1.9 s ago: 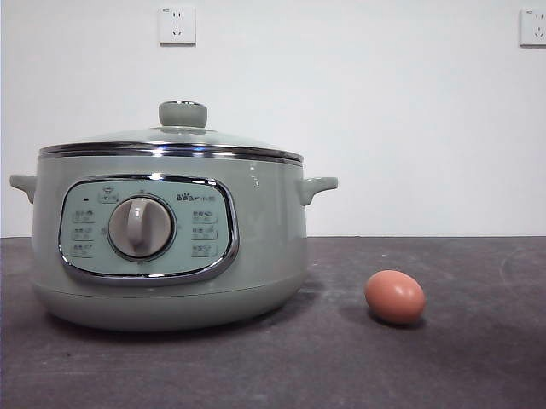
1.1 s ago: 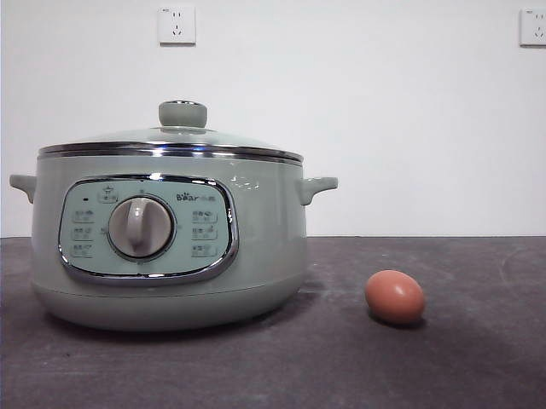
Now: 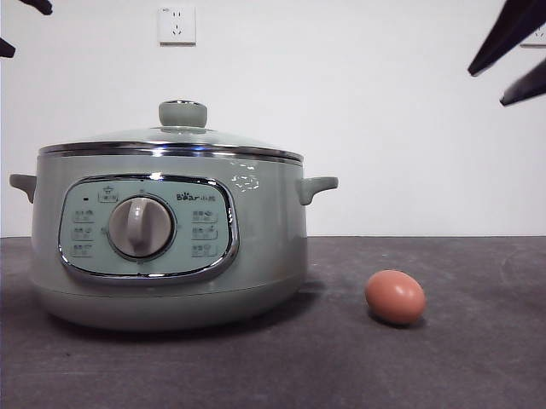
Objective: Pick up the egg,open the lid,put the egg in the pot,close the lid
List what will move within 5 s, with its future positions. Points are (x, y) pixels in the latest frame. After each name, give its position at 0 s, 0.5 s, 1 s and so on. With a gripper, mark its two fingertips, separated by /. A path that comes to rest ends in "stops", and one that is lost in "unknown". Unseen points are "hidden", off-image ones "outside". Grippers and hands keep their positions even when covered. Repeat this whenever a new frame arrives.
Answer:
brown egg: (395, 297) (395, 297) (409, 282) (426, 203) (454, 130) (460, 121) (357, 52) (228, 123) hidden hidden hidden
glass pot lid with knob: (172, 136) (172, 136) (172, 136) (172, 136) (172, 136) (172, 136) (110, 28) hidden hidden hidden hidden
left gripper: (49, 13)/(14, 53) (52, 8)/(14, 53) (55, 5)/(17, 49) (99, 8)/(60, 46) (194, 88)/(145, 105) (213, 120)/(167, 125) outside outside outside outside outside
right gripper: (471, 74)/(502, 104) (369, 206)/(438, 216) (382, 253)/(440, 252) (398, 208)/(452, 206) (425, 133)/(482, 134) (429, 122)/(488, 125) (332, 44)/(377, 67) (205, 119)/(245, 131) (167, 201)/(208, 209) (153, 221)/(209, 231) outside

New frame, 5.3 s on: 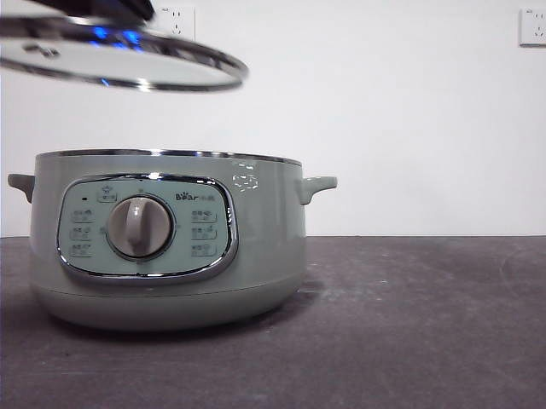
glass pot lid with knob: (113, 49) (167, 117) (175, 133) (172, 136) stops
left gripper: (151, 18)/(104, 23) (205, 98)/(159, 102) (212, 118)/(168, 121) (210, 122)/(165, 125) (198, 69)/(147, 80) (186, 7)/(128, 26) outside (32, 43)/(26, 51) outside outside outside
right gripper: outside outside outside outside outside outside (444, 46)/(450, 53) (464, 66)/(470, 74) stops

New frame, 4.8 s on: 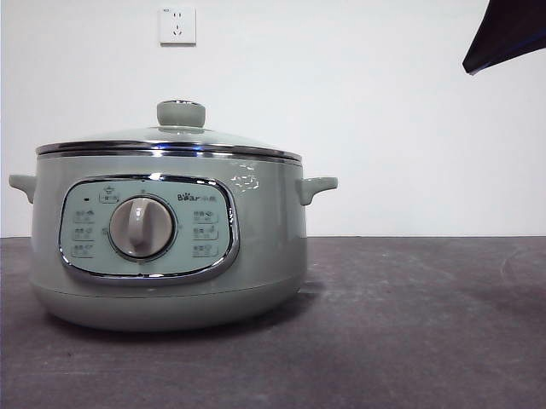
right gripper: (464, 66)/(470, 74) (465, 65)/(471, 74) (525, 48)/(531, 56) outside outside outside outside outside outside outside outside

